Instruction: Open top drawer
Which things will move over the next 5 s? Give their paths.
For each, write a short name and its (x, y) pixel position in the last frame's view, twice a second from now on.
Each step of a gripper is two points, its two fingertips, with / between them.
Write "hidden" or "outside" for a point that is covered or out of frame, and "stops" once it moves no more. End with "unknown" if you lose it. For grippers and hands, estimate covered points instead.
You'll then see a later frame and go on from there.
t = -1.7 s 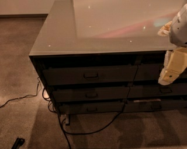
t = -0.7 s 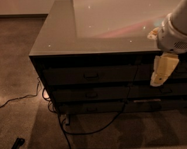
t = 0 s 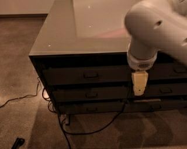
robot gripper: (131, 54)/(138, 94) (129, 58)/(135, 95) (128, 57)/(134, 92) (127, 54)/(134, 87) (124, 53)/(132, 86) (121, 54)/(129, 88) (116, 59)/(125, 94) (112, 64)/(121, 97) (110, 65)/(118, 97) (109, 65)/(116, 95) (110, 62)/(115, 91)

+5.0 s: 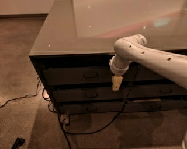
gray drawer with metal handle: (90, 74) (90, 74) (90, 74) (90, 74) (90, 75) (90, 77) (90, 79) (90, 79) (90, 80) (91, 82) (91, 84)
green snack bag: hidden hidden hidden hidden hidden (91, 60) (91, 63) (91, 63) (91, 64) (91, 66) (91, 68)
robot gripper: (110, 62)/(115, 91) (109, 63)/(113, 91) (109, 64)/(112, 92) (110, 69)/(111, 88) (111, 73)/(111, 84) (112, 77)/(112, 81) (112, 77)/(112, 81) (112, 77)/(112, 81) (110, 74)/(111, 87) (108, 72)/(111, 97) (108, 75)/(112, 104)

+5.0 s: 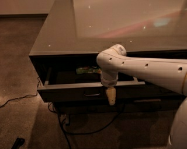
gray drawer with metal handle: (91, 84) (91, 84) (91, 86) (91, 89) (91, 91) (91, 91) (91, 91) (92, 91) (92, 93) (92, 94) (92, 96)
green snack bag: (91, 68) (91, 68) (91, 70) (91, 74) (91, 75) (91, 76) (91, 76) (91, 76) (91, 77) (92, 80) (92, 82)
robot gripper: (108, 75)/(112, 104) (109, 80)/(113, 105) (111, 88)/(114, 103) (114, 97)/(115, 103) (114, 100)/(115, 106) (114, 100)/(116, 107) (115, 101)/(116, 107) (114, 95)/(120, 124) (115, 97)/(120, 123) (116, 103)/(120, 122) (118, 110)/(121, 121)

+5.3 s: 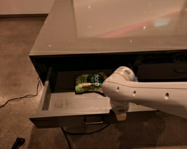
robot gripper: (119, 114)/(121, 120) (118, 108)/(123, 126) (117, 101)/(125, 133) (121, 97)/(129, 129) (124, 93)/(134, 125) (128, 89)/(137, 120) (131, 87)/(140, 111) (138, 88)/(144, 110) (139, 90)/(143, 109) (138, 91)/(140, 108) (139, 91)/(138, 107)

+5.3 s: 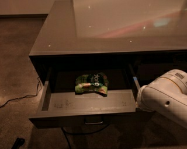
robot gripper: (139, 91)/(137, 107) (135, 87)/(133, 113) (130, 84)/(128, 119) (125, 92)/(124, 112) (121, 95)/(121, 109) (118, 97)/(119, 109) (113, 97)/(115, 109) (112, 96)/(112, 107) (111, 95)/(110, 106) (113, 97)/(111, 107) (115, 100)/(113, 109)

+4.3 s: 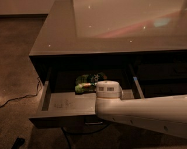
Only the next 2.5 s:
gray drawer with metal handle: (92, 97) (92, 97) (92, 97) (92, 97) (93, 102) (93, 106)
green snack bag: (92, 84) (92, 84) (92, 84) (92, 84) (92, 88) (92, 93)
robot gripper: (112, 96)/(110, 106) (114, 99)/(112, 109) (115, 100)/(113, 109) (115, 99)/(112, 111) (118, 89)/(111, 118) (120, 81)/(110, 123)

